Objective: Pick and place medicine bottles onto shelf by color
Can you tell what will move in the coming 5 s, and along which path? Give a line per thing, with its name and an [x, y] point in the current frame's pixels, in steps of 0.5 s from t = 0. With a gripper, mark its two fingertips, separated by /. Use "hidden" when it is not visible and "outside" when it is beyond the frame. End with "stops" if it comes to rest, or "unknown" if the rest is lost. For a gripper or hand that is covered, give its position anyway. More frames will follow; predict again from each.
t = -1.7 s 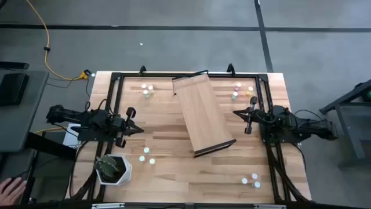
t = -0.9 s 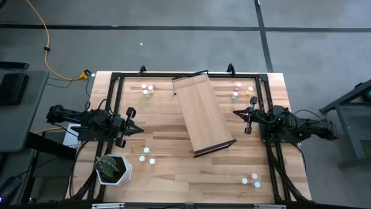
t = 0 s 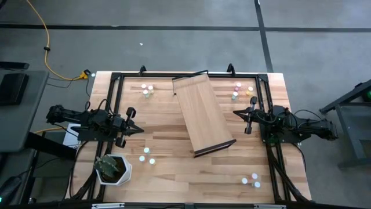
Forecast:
robot's left gripper: [143, 132]/[143, 132] [143, 132]/[143, 132] [143, 132]/[143, 132] [143, 132]/[143, 132] [143, 132]/[143, 132] [143, 132]/[143, 132] [143, 132]/[143, 132] [143, 132]/[143, 132] [144, 130]/[144, 130] [140, 108]/[140, 108] [157, 95]/[159, 99]
robot's right gripper: [233, 112]/[233, 112] [233, 112]/[233, 112] [233, 112]/[233, 112] [233, 112]/[233, 112] [233, 112]/[233, 112] [233, 112]/[233, 112] [233, 112]/[233, 112] [233, 112]/[233, 112] [247, 99]/[247, 99] [249, 72]/[252, 71] [249, 77]/[260, 75]

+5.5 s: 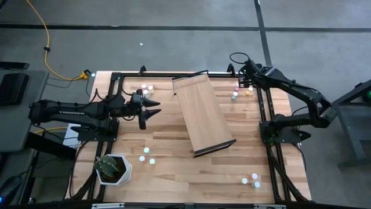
robot's right gripper: [248, 82]/[258, 82] [245, 83]/[255, 84] [247, 85]/[257, 87] [247, 88]/[254, 90] [248, 90]/[253, 92] [250, 88]/[254, 90] [252, 86]/[255, 87] [238, 78]/[241, 78] [211, 78]/[214, 77] [201, 78]/[204, 76] [202, 77]/[206, 76]

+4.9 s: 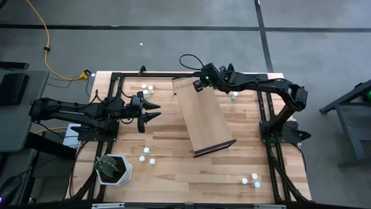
robot's left gripper: [161, 107]/[161, 113] [161, 107]/[161, 113] [161, 107]/[161, 113] [161, 107]/[161, 113] [161, 107]/[161, 113] [161, 107]/[161, 113] [161, 107]/[161, 113] [161, 106]/[162, 112] [162, 83]/[165, 88] [152, 82]/[158, 87] [150, 85]/[156, 90]
robot's right gripper: [202, 77]/[205, 75] [202, 77]/[206, 76] [202, 78]/[205, 76] [200, 76]/[204, 74] [199, 76]/[205, 73] [206, 67]/[213, 61] [221, 99]/[224, 91] [221, 106]/[223, 98] stops

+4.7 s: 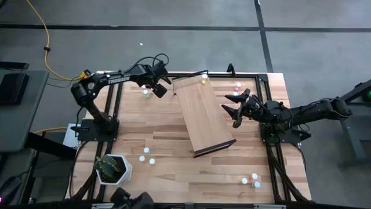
robot's left gripper: [151, 83]/[157, 88] [149, 85]/[155, 90] [149, 86]/[155, 91] [149, 87]/[154, 91] [150, 87]/[154, 90] [150, 87]/[153, 90] [151, 85]/[154, 87] [151, 81]/[154, 83] [167, 73]/[170, 76] [190, 77]/[192, 81] [194, 78]/[196, 82]

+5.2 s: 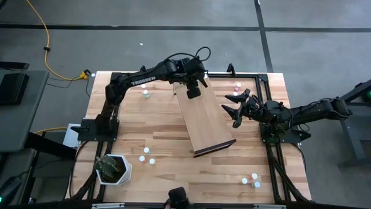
robot's left gripper: [194, 78]/[196, 82] [194, 78]/[196, 82] [194, 78]/[195, 82] [194, 77]/[196, 83] [193, 77]/[195, 82] [192, 76]/[193, 82] [190, 75]/[192, 81] [176, 91]/[178, 96] [171, 103]/[172, 109] stops

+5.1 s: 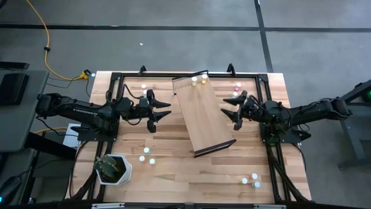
robot's right gripper: [221, 109]/[222, 101] [228, 144]/[230, 135] [244, 178]/[249, 169] [244, 184]/[249, 176] [244, 181]/[249, 174] [243, 182]/[249, 175] [242, 184]/[248, 177] [243, 183]/[247, 178] [244, 184]/[246, 181] [218, 179]/[218, 174] [207, 111]/[209, 106]

